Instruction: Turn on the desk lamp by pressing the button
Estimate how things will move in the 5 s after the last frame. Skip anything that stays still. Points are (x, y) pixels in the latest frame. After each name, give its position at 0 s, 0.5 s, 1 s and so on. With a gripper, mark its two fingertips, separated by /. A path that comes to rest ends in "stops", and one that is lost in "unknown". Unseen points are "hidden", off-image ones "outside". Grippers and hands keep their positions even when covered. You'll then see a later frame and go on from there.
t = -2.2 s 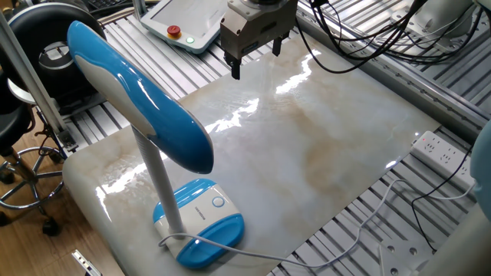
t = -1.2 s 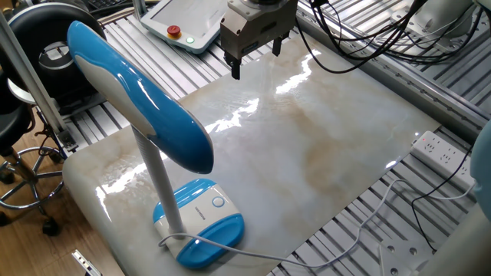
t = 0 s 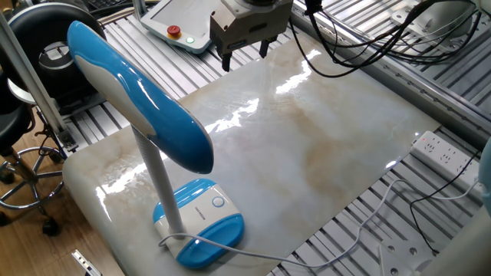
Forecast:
gripper: (244, 61)/(247, 60) (243, 62)/(246, 61) (244, 64)/(247, 63) (248, 62)/(251, 61) (254, 61)/(256, 60) (257, 61)/(260, 60) (255, 60)/(258, 59) (255, 60)/(258, 59) (258, 65)/(261, 64) (256, 66)/(259, 65) (253, 62)/(256, 61)

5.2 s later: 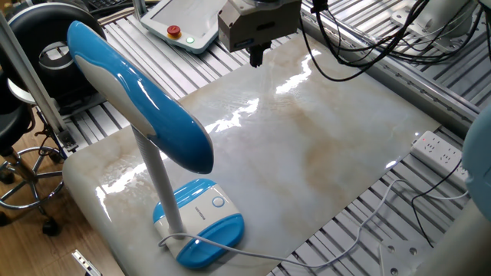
gripper: (256, 64)/(259, 63) (263, 65)/(265, 64) (271, 70)/(274, 69) (278, 82)/(280, 80) (282, 101)/(284, 99) (279, 118)/(282, 116) (276, 122)/(278, 120) (273, 119)/(275, 116) (272, 130)/(272, 128) (262, 132)/(261, 130) (248, 135)/(247, 132)

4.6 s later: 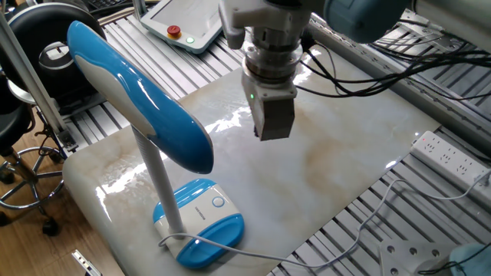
gripper: (259, 132)/(258, 130) (247, 135)/(245, 132) (245, 134)/(244, 131) (253, 131)/(251, 128) (258, 133)/(256, 130) (265, 136)/(263, 134) (266, 137)/(264, 135) (264, 140)/(262, 137) (246, 154)/(244, 152) (232, 165)/(230, 162) (225, 171)/(223, 169)

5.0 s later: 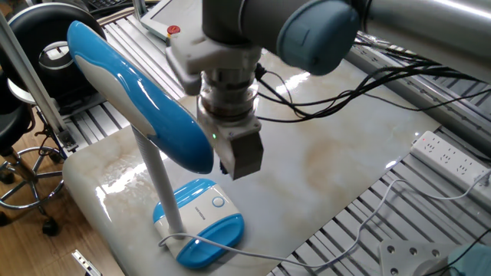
gripper: (226, 170)/(224, 167) (223, 176)/(222, 173) (225, 177)/(224, 175) (226, 182)/(224, 179) (223, 189)/(222, 186) (220, 195)/(218, 193) (221, 197)/(219, 195) (221, 200)/(219, 197) (221, 202)/(219, 199) stops

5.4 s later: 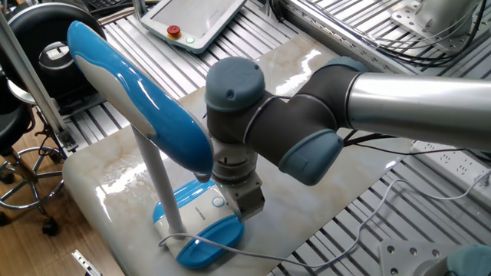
gripper: (231, 201)/(229, 198) (231, 199)/(229, 196) (225, 200)/(223, 197) (219, 202)/(218, 199) (218, 203)/(216, 200) (218, 202)/(216, 200) (218, 202)/(217, 200) (219, 202)/(217, 199) (220, 201)/(219, 198) (223, 200)/(221, 198) (224, 201)/(223, 198)

